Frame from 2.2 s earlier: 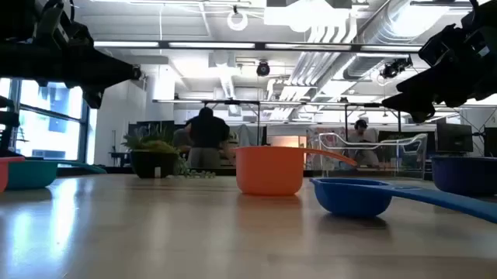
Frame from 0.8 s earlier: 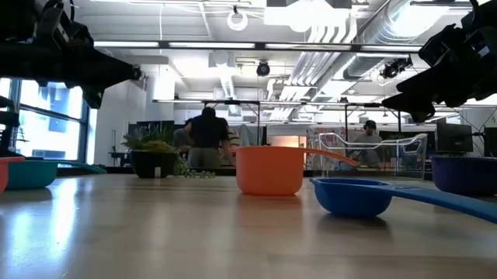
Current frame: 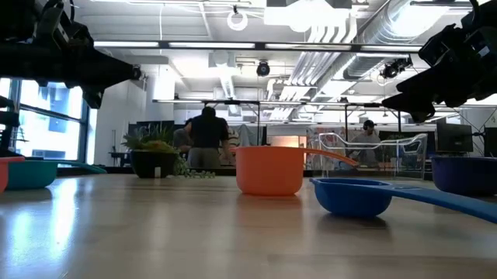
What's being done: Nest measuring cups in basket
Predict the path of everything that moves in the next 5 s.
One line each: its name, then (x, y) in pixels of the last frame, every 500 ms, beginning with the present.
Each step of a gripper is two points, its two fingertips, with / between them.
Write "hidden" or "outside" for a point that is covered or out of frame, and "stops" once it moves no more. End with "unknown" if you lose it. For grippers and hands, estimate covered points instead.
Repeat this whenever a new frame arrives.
robot's left gripper: (135, 73)/(134, 69) (136, 76)/(136, 71) (136, 76)/(136, 71) (137, 71)/(136, 65) (137, 54)/(135, 47) (125, 12)/(122, 5) outside outside (137, 18)/(137, 12) (137, 24)/(137, 18) (137, 26)/(137, 21)
robot's right gripper: (396, 91)/(382, 106) (396, 91)/(382, 106) (396, 91)/(382, 106) (392, 81)/(381, 101) (379, 55)/(372, 79) (380, 0)/(375, 24) outside (304, 0)/(309, 12) (268, 46)/(272, 55) (260, 105)/(263, 107) (262, 142)/(264, 141)

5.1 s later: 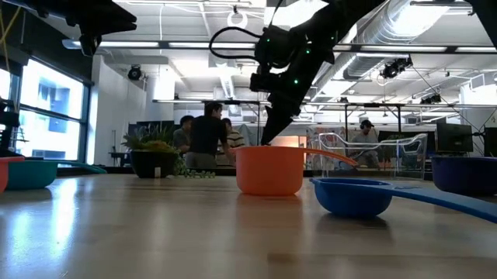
green measuring cup: hidden hidden hidden hidden hidden hidden hidden (272, 128) (268, 108) (272, 115) (276, 121)
robot's right gripper: (262, 145)/(264, 143) (262, 153)/(263, 150) (264, 155)/(264, 151) (269, 163)/(267, 159) (269, 166)/(269, 162) (271, 165)/(270, 165) (277, 163)/(277, 163) (265, 119)/(265, 119) (266, 93)/(266, 93) (275, 84)/(275, 84) (270, 90)/(270, 90)

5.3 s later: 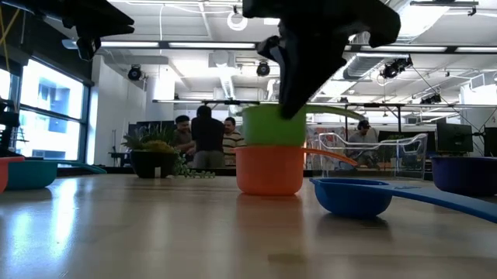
green measuring cup: (279, 125) (273, 126) (273, 128) (273, 137) (273, 149) (273, 161) stops
robot's right gripper: (284, 117)/(284, 117) (277, 118)/(277, 118) (280, 120)/(279, 120) (282, 120)/(281, 120) (285, 121)/(278, 120) (282, 120)/(276, 120) (348, 126)/(343, 128) (414, 101)/(411, 100) (404, 43)/(409, 44) (393, 27)/(402, 30) (417, 64)/(426, 67)

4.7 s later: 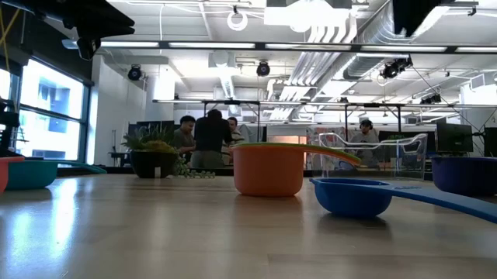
purple measuring cup: (468, 176) (468, 176) (468, 176) (468, 176) (467, 175) (448, 158) (363, 95) (290, 44) (259, 40) (265, 76) (280, 118)
robot's right gripper: (400, 37)/(408, 39) (422, 79)/(432, 82) (441, 123)/(454, 125) (451, 160)/(461, 158) (457, 169)/(458, 169) (440, 151)/(440, 151) (350, 81)/(350, 81) (281, 25)/(281, 25) (263, 26)/(263, 26) (276, 71)/(276, 71) (291, 111)/(291, 111)

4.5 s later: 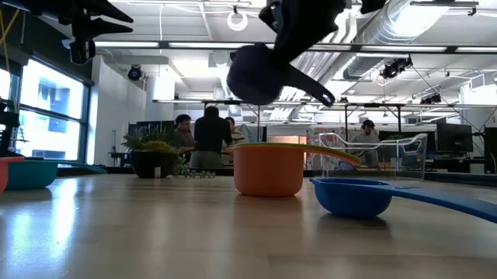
green measuring cup: (273, 161) (273, 161) (273, 161) (279, 161) (281, 161) (283, 161) (289, 161) stops
purple measuring cup: (265, 76) (280, 118) (282, 122) (285, 124) (286, 130) (287, 135) (291, 149) (291, 157) stops
orange measuring cup: (273, 170) (273, 170) (273, 170) (278, 170) (280, 170) (282, 170) (288, 170) stops
robot's left gripper: (133, 30)/(133, 24) (132, 36)/(132, 29) (128, 43)/(129, 37) (128, 43)/(129, 37) (128, 43)/(129, 37) (128, 43)/(129, 37) (128, 43)/(129, 37) (125, 49)/(126, 43) (125, 48)/(126, 43) (125, 48)/(126, 42) (136, 21)/(136, 15)
robot's right gripper: (276, 71)/(276, 71) (291, 111)/(291, 111) (293, 117)/(293, 117) (294, 118)/(293, 118) (293, 117)/(289, 118) (274, 107)/(269, 110) (272, 116)/(267, 119) (267, 100)/(263, 103) (301, 80)/(302, 85) (388, 70)/(389, 73) outside

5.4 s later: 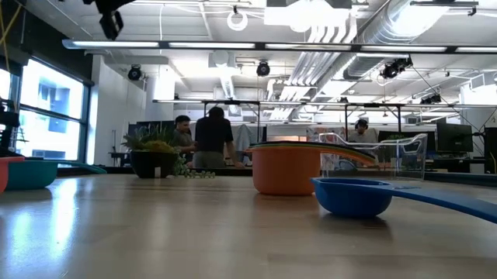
robot's left gripper: outside outside outside outside outside outside (187, 6)/outside outside outside outside (189, 2)/outside
robot's right gripper: outside outside outside (420, 15)/(422, 21) (487, 65)/(487, 72) outside outside outside outside outside outside

